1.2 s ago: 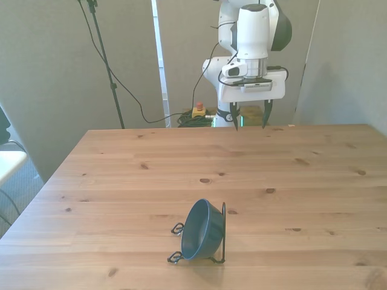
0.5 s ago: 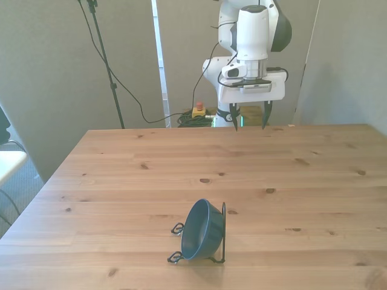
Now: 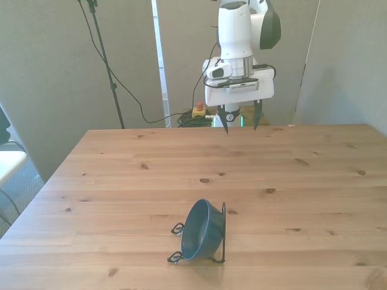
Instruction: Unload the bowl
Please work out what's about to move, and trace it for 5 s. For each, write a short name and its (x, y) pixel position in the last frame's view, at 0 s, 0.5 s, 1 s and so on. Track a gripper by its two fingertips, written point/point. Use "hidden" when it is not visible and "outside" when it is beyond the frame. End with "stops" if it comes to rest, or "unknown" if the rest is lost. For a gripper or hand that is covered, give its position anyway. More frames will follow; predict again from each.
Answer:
gripper: (228, 131)/(253, 128) (216, 142)/(244, 136) (201, 169)/(231, 162) (194, 172)/(224, 162) (190, 186)/(221, 172) (190, 199)/(219, 178) (195, 207)/(221, 182) (194, 213)/(219, 187) (197, 212)/(215, 192) (204, 204)/(209, 198) (204, 198)/(205, 198)

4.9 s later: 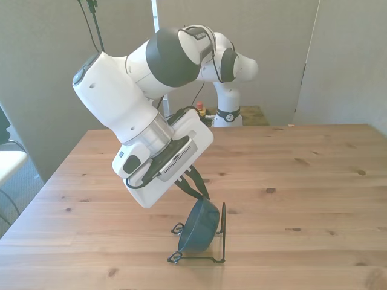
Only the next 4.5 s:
blue bowl: (199, 226) (189, 218) (172, 190) (174, 175) (176, 160) (185, 157) (197, 156) (207, 156) (207, 157) (207, 159)
gripper: (206, 199)/(206, 198) (203, 192)/(203, 192) (192, 167)/(192, 167) (184, 150)/(184, 150) (194, 143)/(194, 143) (209, 136)/(209, 136) (223, 144)/(223, 144) (224, 146)/(224, 146) (221, 150)/(228, 148) (215, 147)/(233, 143)

